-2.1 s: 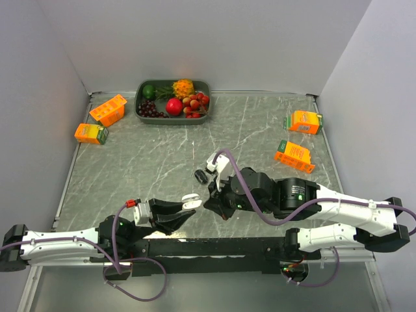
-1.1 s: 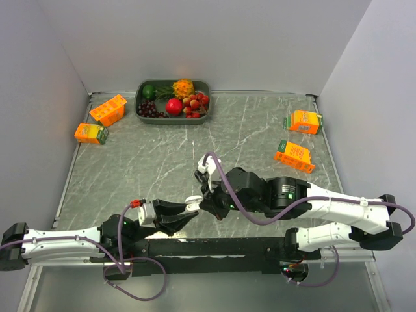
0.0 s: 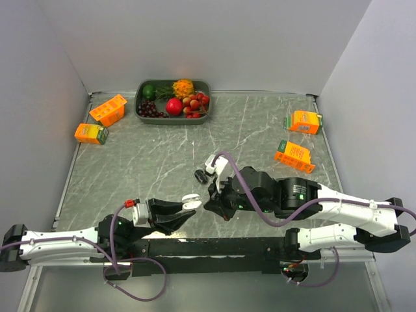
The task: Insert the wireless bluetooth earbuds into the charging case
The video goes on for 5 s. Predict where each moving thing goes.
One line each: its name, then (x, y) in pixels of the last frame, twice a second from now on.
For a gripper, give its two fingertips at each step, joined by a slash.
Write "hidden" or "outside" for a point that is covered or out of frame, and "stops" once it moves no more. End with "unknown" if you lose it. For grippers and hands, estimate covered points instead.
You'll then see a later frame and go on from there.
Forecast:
white charging case: (191, 201) (193, 201) (194, 203) (191, 201) (191, 201) (192, 202) (190, 201) (182, 196) (181, 195) stops
white earbud: (195, 204) (197, 204) (198, 205) (195, 203) (195, 204) (196, 205) (194, 204) (186, 198) (185, 197) stops
robot's left gripper: (193, 204)/(195, 211) (195, 204)/(197, 211) (197, 206)/(199, 213) (191, 202)/(193, 209) (194, 204)/(196, 211) (194, 205)/(196, 212) (194, 204)/(196, 212) (181, 196)/(184, 203) stops
robot's right gripper: (205, 206)/(205, 206) (202, 207)/(202, 207) (198, 203)/(198, 203) (209, 197)/(209, 197) (203, 198)/(203, 198) (200, 199)/(200, 199) (201, 200)/(201, 200) (210, 194)/(221, 186) (213, 194)/(221, 191) (210, 190)/(215, 189) (209, 192)/(215, 191)

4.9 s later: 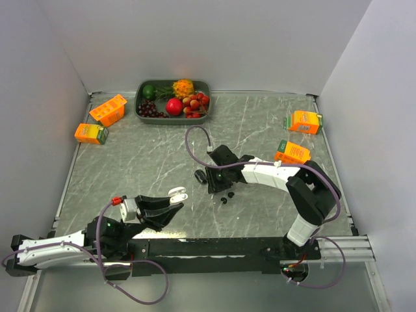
white charging case: (178, 195) (178, 195) (178, 195) (178, 195) (180, 193) (185, 185) (189, 178) (195, 174) (196, 172) hidden hidden
white earbud: (182, 197) (182, 197) (182, 197) (182, 197) (184, 194) (189, 185) (192, 179) (197, 175) hidden hidden hidden
white earbud: (211, 194) (211, 194) (211, 194) (211, 194) (215, 185) (219, 170) (217, 164) hidden hidden hidden hidden
robot's left gripper: (179, 197)/(183, 204) (180, 197)/(183, 204) (180, 197)/(183, 204) (180, 197)/(183, 204) (181, 197)/(184, 203) (185, 186)/(189, 191) (187, 179)/(193, 184) (194, 175)/(200, 179) (197, 172)/(203, 176) (200, 172)/(205, 176) (201, 171)/(207, 175)
robot's right gripper: (209, 192)/(215, 191) (210, 192)/(213, 191) (211, 193)/(214, 192) (211, 193)/(212, 193) (216, 188)/(217, 188) (223, 167)/(224, 167) (220, 165)/(220, 165) (213, 164)/(213, 164) (215, 163)/(215, 163) (212, 162)/(212, 162) (207, 163)/(207, 163)

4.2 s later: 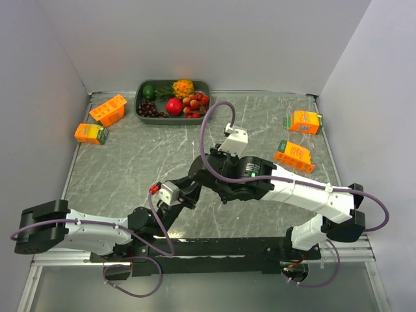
robot's right gripper: (212, 163)/(212, 163) (211, 162)/(211, 162) (204, 163)/(204, 163) (200, 164)/(200, 164) (203, 163)/(203, 163) (203, 160)/(203, 160) (200, 163)/(200, 163) stops

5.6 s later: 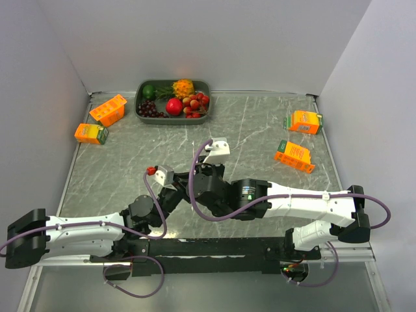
white charging case: hidden hidden hidden hidden (196, 166) (192, 164) (186, 166) (191, 175) (189, 178) stops
white earbud: hidden hidden hidden hidden hidden hidden (191, 167) (195, 176) (193, 180) hidden hidden
white earbud: hidden hidden hidden hidden hidden (190, 167) (185, 170) (189, 179) (187, 182) stops
robot's left gripper: (201, 171)/(205, 174) (199, 170)/(204, 173) (199, 170)/(204, 174) (199, 170)/(204, 173) (198, 170)/(203, 173) (195, 167)/(200, 170) (188, 168)/(193, 172) (192, 176)/(196, 181) (191, 180)/(195, 186) stops
robot's right gripper: (198, 165)/(198, 165) (198, 165)/(198, 165) (196, 167)/(196, 167) (195, 167)/(195, 167) (191, 169)/(197, 168) (195, 171)/(205, 169) (213, 163)/(223, 159) (201, 171)/(202, 170) (195, 175)/(195, 175) (190, 177)/(190, 177) (188, 179)/(188, 179)

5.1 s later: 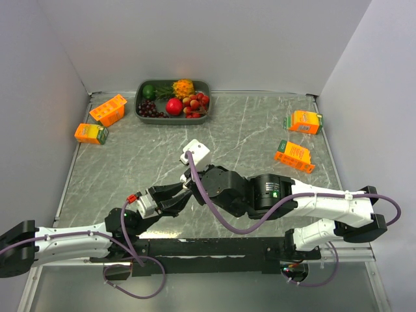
robot's left gripper: (192, 181)/(196, 187) (193, 182)/(196, 189) (193, 183)/(197, 189) (193, 183)/(197, 189) (192, 182)/(196, 189) (193, 181)/(197, 188) (193, 181)/(197, 187) (193, 181)/(197, 187) (193, 181)/(197, 187) (191, 178)/(196, 184) (188, 174)/(193, 179)
robot's right gripper: (188, 180)/(188, 180) (190, 175)/(190, 175) (188, 178)/(188, 178) (187, 180)/(187, 180) (189, 183)/(189, 183) (187, 180)/(197, 172) (186, 182)/(195, 176) (184, 182)/(193, 176) (186, 179)/(191, 176) (186, 178)/(189, 177) (185, 174)/(188, 173)

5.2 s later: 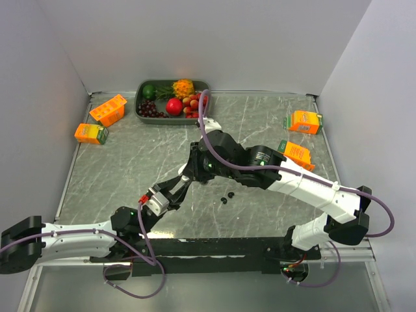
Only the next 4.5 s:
white charging case: (185, 173) (182, 170) (178, 168) (183, 172) (198, 186) (195, 183) (190, 178) (178, 169) (177, 153) (178, 155)
white earbud: hidden hidden hidden (187, 172) (202, 188) hidden hidden hidden hidden hidden
white earbud: (185, 178) (181, 175) (177, 173) (181, 176) (196, 190) hidden hidden hidden hidden hidden
robot's left gripper: (187, 172)/(192, 177) (183, 169)/(189, 174) (178, 165)/(184, 169) (182, 171)/(187, 177) (198, 189)/(202, 196) (196, 185)/(200, 191) (193, 180)/(197, 186) (173, 168)/(178, 168) (177, 156)/(180, 155) (177, 159)/(180, 158)
robot's right gripper: (185, 173)/(187, 172) (182, 171)/(184, 171) (180, 181)/(187, 181) (201, 170)/(203, 169) (197, 158)/(197, 158) (194, 167)/(194, 167) (194, 172)/(194, 172) (225, 176)/(225, 176) (218, 182)/(218, 182) (219, 180)/(219, 180)

